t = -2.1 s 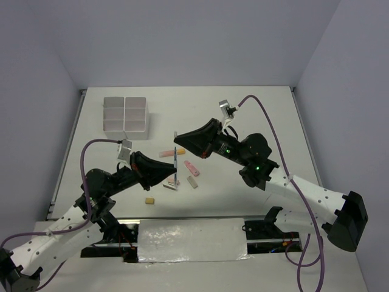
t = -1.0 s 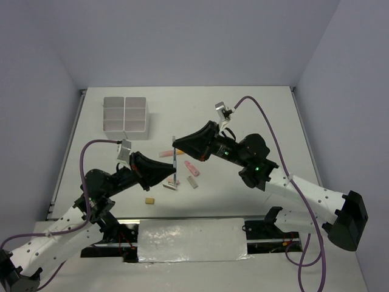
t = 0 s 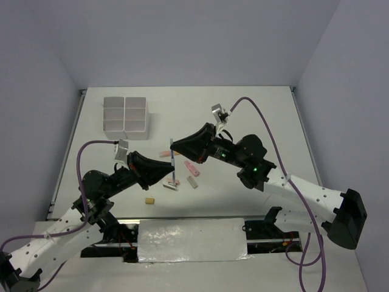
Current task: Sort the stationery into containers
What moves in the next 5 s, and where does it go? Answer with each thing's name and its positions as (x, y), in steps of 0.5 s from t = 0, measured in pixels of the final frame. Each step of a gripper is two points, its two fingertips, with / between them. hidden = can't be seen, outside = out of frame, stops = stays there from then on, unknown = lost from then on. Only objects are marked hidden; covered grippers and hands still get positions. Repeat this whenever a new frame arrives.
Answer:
robot's right gripper: (171, 145)/(171, 144) (170, 147)/(170, 146) (168, 154)/(170, 147) (167, 155)/(169, 149) (166, 154)/(166, 154) (165, 158)/(167, 150) (165, 152)/(170, 139) (166, 145)/(168, 140) (167, 145)/(167, 145) (166, 147)/(166, 147) (165, 150)/(165, 150)

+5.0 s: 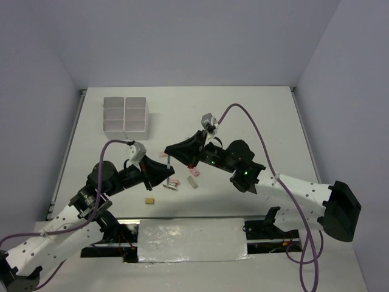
blue pen: (168, 168) (168, 167) (168, 160) (169, 152) (173, 151) (174, 146) (143, 111) hidden hidden hidden hidden
clear pen cap: hidden hidden hidden (167, 140) (172, 140) (173, 135) (141, 103) hidden hidden hidden hidden
robot's left gripper: (173, 167)/(174, 169) (171, 166)/(173, 168) (173, 163)/(174, 164) (175, 152)/(176, 154) (179, 153)/(180, 155) (178, 145)/(180, 147) (155, 118)/(158, 118) (98, 85)/(100, 83) (87, 86)/(89, 85) (98, 89)/(99, 88) (104, 96)/(106, 94)
robot's right gripper: (165, 150)/(165, 150) (164, 150)/(164, 150) (166, 146)/(167, 145) (167, 146)/(173, 137) (169, 145)/(170, 143) (166, 149)/(173, 136) (211, 119)/(225, 106) (208, 133)/(222, 122) (211, 130)/(226, 120) (214, 128)/(229, 118) (215, 129)/(229, 120)

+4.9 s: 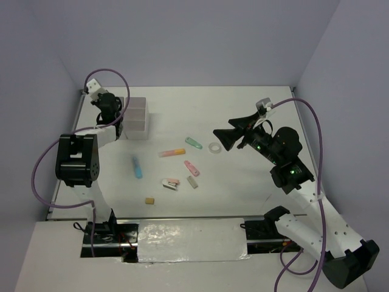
robot's left gripper: (104, 96)/(106, 95) (99, 100)/(110, 92) (92, 81)/(106, 65) (112, 141)/(131, 130) (116, 149)/(137, 141) (110, 150)/(132, 145) (111, 149)/(131, 143) (108, 149)/(129, 143) stops
robot's right gripper: (215, 129)/(229, 120) (214, 130)/(228, 121) (205, 131)/(219, 126) (209, 140)/(227, 138) (183, 155)/(196, 141) (173, 152)/(179, 139) (170, 138)/(185, 128) (173, 134)/(188, 144) (169, 147)/(180, 159) (170, 150)/(175, 154) (166, 149)/(177, 152)

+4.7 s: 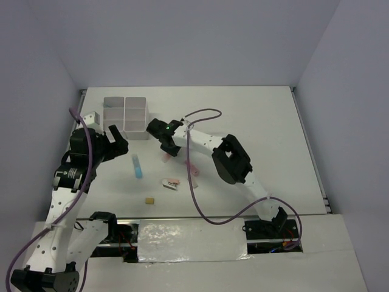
orange highlighter: (171, 152) (171, 150) (172, 152) (172, 153) (167, 150) (161, 147) (155, 144) (138, 131) (115, 118) (105, 113) (106, 114)
robot's left gripper: (105, 148)/(126, 142) (105, 148)/(125, 142) (108, 147)/(128, 141) (123, 154)/(139, 145) (134, 148)/(146, 139) (143, 137)/(152, 131) (152, 137)/(155, 135) (145, 129)/(148, 128) (103, 113)/(106, 110) (91, 106)/(93, 102) (94, 106)/(96, 102)
robot's right gripper: (170, 151)/(175, 154) (170, 151)/(174, 152) (168, 151)/(172, 151) (171, 153)/(175, 152) (168, 147)/(171, 145) (157, 145)/(160, 142) (150, 146)/(153, 143) (156, 151)/(167, 138) (191, 144)/(205, 132) (193, 151)/(206, 139) (192, 153)/(205, 140)

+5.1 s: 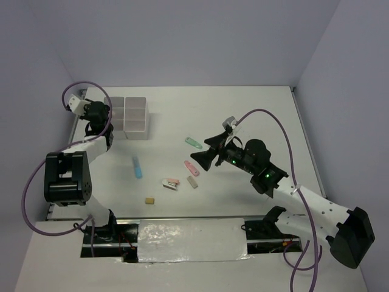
blue highlighter: (137, 166) (137, 166) (137, 166) (137, 166) hidden hidden (150, 152) (157, 159) (165, 165) hidden hidden
robot's left gripper: (94, 106)/(97, 102) (94, 114)/(102, 101) (81, 102)/(91, 83) (67, 128)/(85, 110) (79, 143)/(99, 130) (81, 143)/(102, 131) (112, 137)/(129, 131) (157, 144)/(160, 145) (167, 155)/(171, 158) (170, 160)/(171, 164) (171, 161)/(172, 163)
robot's right gripper: (191, 154)/(204, 141) (188, 154)/(200, 141) (158, 140)/(175, 131) (133, 170)/(147, 161) (137, 176)/(147, 170) (143, 173)/(146, 170) (163, 161)/(165, 155) (175, 171)/(175, 165) (181, 169)/(182, 162) (183, 167)/(184, 160) (182, 172)/(184, 151)

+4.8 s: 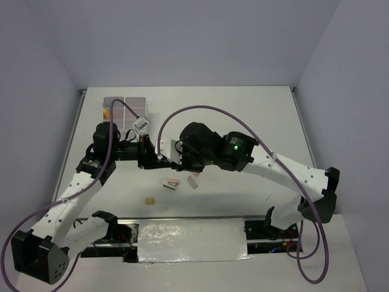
blue highlighter: hidden hidden (163, 137) (160, 138) (158, 140) (156, 141) (159, 147) (162, 152) (163, 153) (160, 148) (133, 125)
robot's left gripper: (171, 163)/(171, 164) (168, 151)/(169, 153) (159, 141)/(159, 144) (157, 142)/(157, 145) (158, 139)/(156, 148) (161, 139)/(164, 149) (165, 143)/(167, 153) (165, 145)/(167, 150) (166, 145)/(167, 152) (165, 147)/(166, 151) (141, 114)/(145, 115)
robot's right gripper: (183, 167)/(184, 160) (191, 151)/(206, 129) (174, 144)/(179, 135) (164, 136)/(165, 129) (155, 132)/(156, 129) (154, 134)/(155, 129) (154, 141)/(154, 137) (156, 145)/(157, 141) (157, 146)/(157, 141) (157, 147)/(158, 140) (205, 115)/(222, 103)

